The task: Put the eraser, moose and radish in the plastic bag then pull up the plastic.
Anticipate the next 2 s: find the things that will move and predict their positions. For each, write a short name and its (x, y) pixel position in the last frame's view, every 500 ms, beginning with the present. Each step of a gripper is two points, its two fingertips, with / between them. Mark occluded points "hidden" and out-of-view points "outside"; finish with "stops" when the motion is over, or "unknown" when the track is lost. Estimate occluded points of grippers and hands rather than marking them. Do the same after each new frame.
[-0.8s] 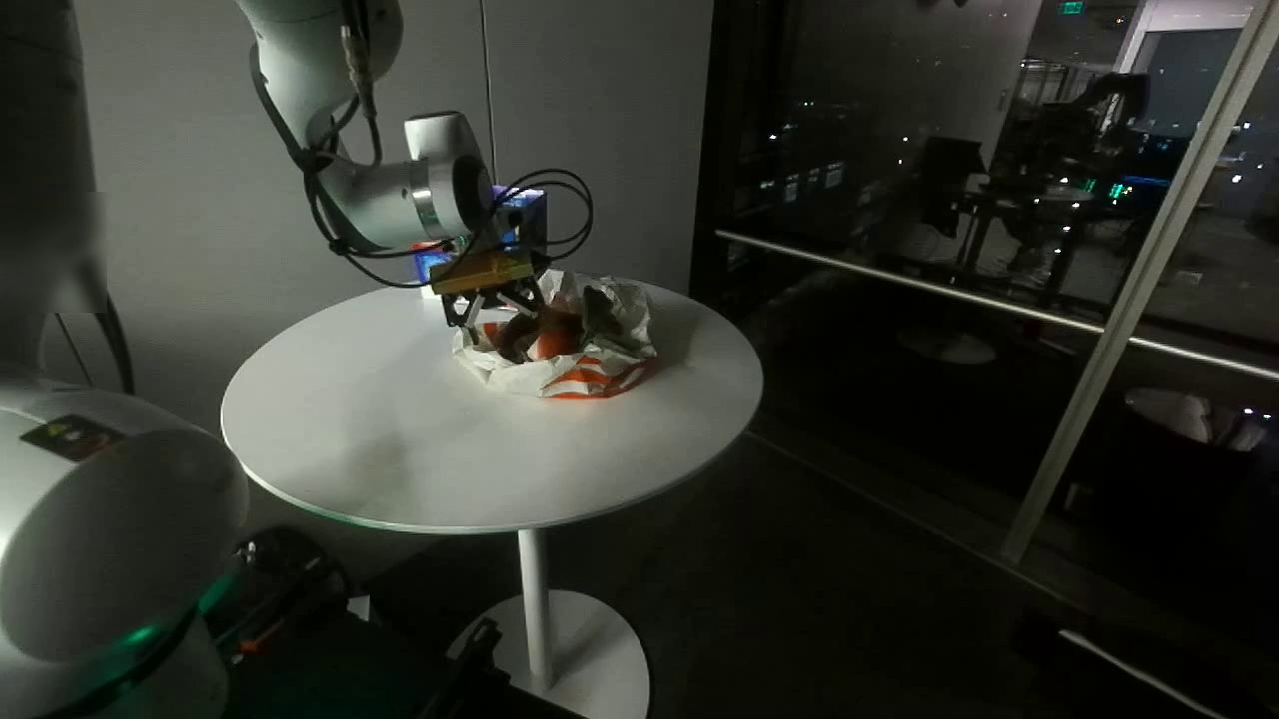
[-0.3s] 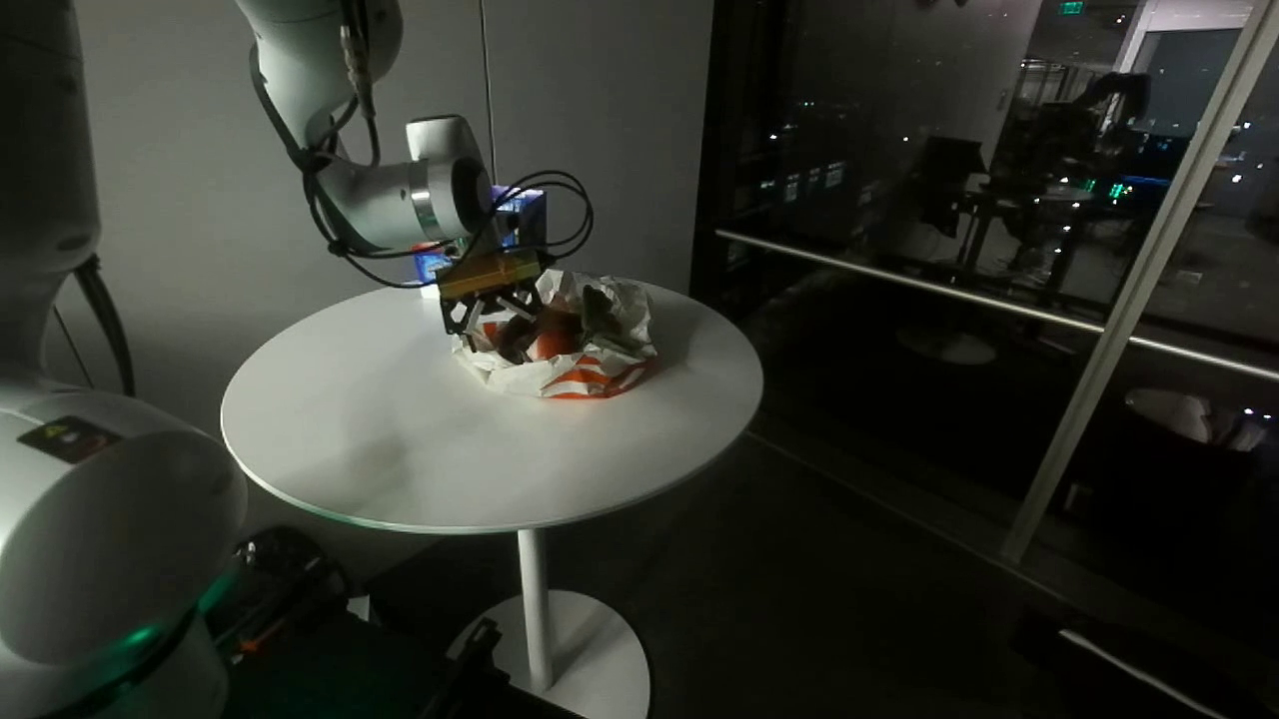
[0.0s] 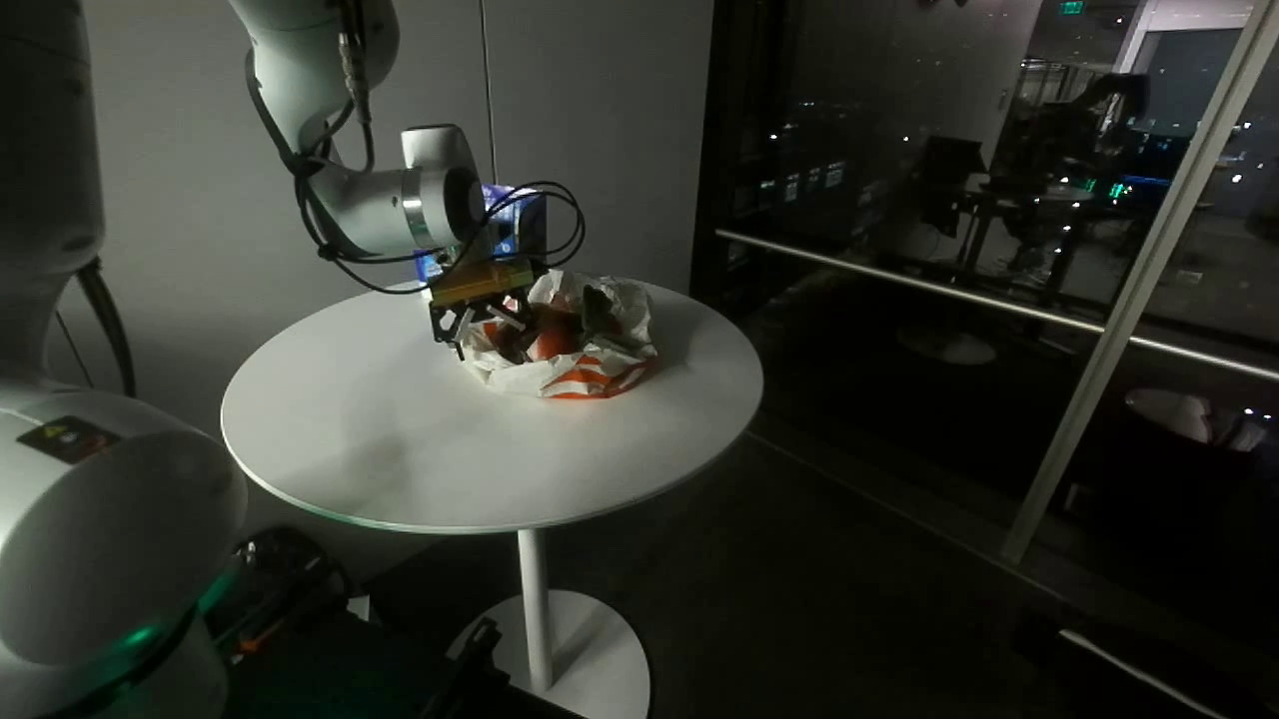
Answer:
gripper: (517, 343)/(465, 358) (514, 352)/(463, 367) (504, 369)/(479, 376) (496, 358)/(492, 359) (497, 312)/(491, 314)

